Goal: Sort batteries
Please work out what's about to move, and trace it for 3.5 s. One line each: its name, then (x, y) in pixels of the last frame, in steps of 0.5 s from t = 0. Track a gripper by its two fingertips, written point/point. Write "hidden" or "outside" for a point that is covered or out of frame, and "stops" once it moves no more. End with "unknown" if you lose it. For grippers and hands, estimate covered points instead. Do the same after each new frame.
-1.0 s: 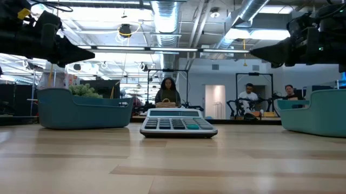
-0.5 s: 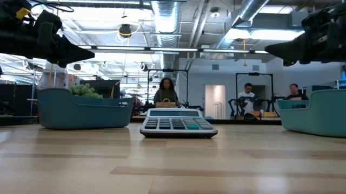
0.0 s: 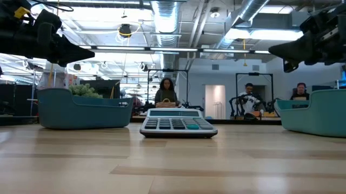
robot's left gripper: (94, 55)/(94, 55) (92, 62)/(92, 62) stops

